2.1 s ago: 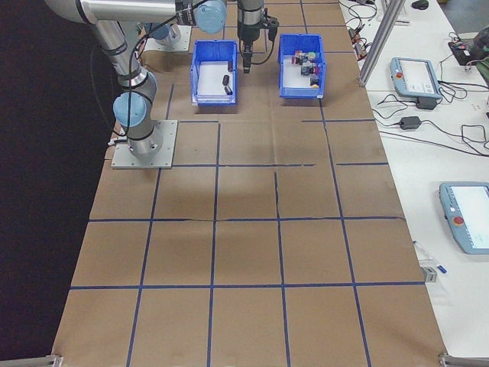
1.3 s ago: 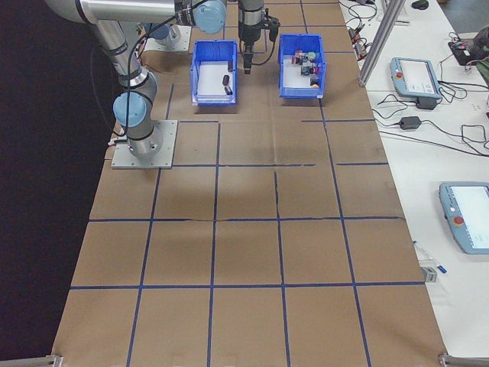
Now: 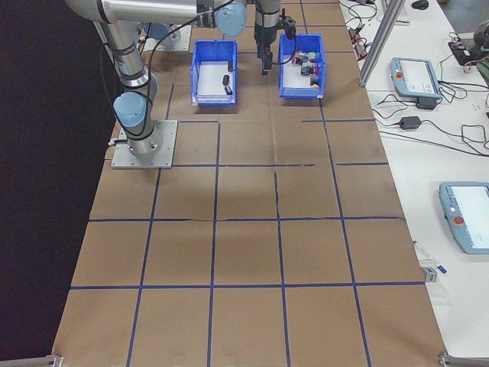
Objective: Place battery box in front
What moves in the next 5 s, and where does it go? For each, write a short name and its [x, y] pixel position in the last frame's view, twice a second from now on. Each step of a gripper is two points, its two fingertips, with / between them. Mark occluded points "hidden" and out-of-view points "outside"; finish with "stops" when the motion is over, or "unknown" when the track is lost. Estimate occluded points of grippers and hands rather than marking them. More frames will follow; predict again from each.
blue bin with black batteries: [214, 73] [214, 73] [214, 73] [214, 73] [214, 73] [214, 73] [214, 73] [213, 72] [215, 70] [217, 68] [228, 60]
blue bin with colorful buttons: [301, 67] [301, 67] [301, 67] [301, 67] [301, 67] [301, 67] [301, 67] [301, 67] [307, 66] [316, 65] [321, 72]
right gripper: [264, 74]/[264, 63] [289, 71]/[274, 59] [294, 61]/[277, 52] [297, 51]/[278, 46] [300, 41]/[279, 40] [297, 45]/[275, 44] [291, 52]/[272, 51] [287, 54]/[278, 54] [290, 54]/[285, 54] [296, 53]/[291, 53] [299, 59]/[294, 59]
left gripper: outside outside outside outside [189, 54]/[209, 52] [188, 57]/[208, 56] [187, 61]/[206, 61] [190, 61]/[198, 61] [192, 59]/[197, 59] [194, 57]/[199, 57] [206, 49]/[210, 49]

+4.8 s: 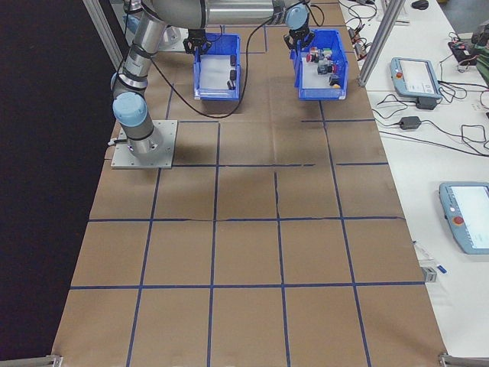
blue bin with black batteries: [218, 67] [239, 53] [261, 40] [281, 44] [299, 53] [300, 61] [302, 68] [302, 72] stops
blue bin with colorful buttons: [320, 65] [321, 81] [322, 97] [310, 111] [293, 124] [283, 125] [272, 126] [262, 124] [253, 119] [244, 114] [239, 99]
right gripper: [299, 53]/[294, 53] [299, 67]/[295, 67] [299, 82]/[295, 82] [287, 94]/[282, 94] [271, 105]/[266, 105] [260, 106]/[255, 106] [249, 108]/[245, 108] [240, 106]/[235, 106] [231, 100]/[226, 100] [222, 95]/[218, 95] [218, 82]/[214, 82]
left gripper: [196, 55]/[200, 55] [217, 41]/[222, 41] [239, 26]/[244, 26] [259, 31]/[263, 31] [276, 42]/[281, 42] [277, 49]/[282, 49] [279, 57]/[284, 57] [277, 54]/[284, 55] [271, 43]/[284, 46] [265, 31]/[284, 37] outside

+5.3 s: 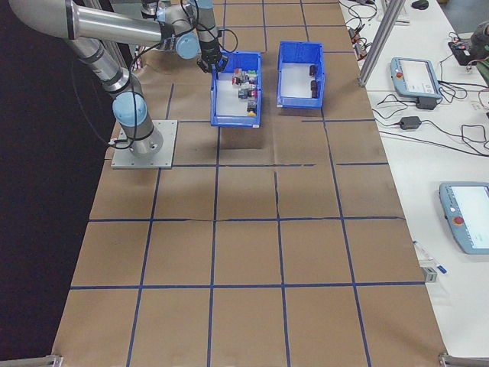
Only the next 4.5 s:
right gripper: [215, 74]/[211, 74] [217, 65]/[212, 65] [216, 67]/[212, 67] [222, 65]/[213, 64] [230, 62]/[214, 58] [239, 60]/[219, 55] [250, 65]/[237, 57] [261, 70]/[255, 59] [268, 73]/[267, 61] [269, 75]/[270, 63]

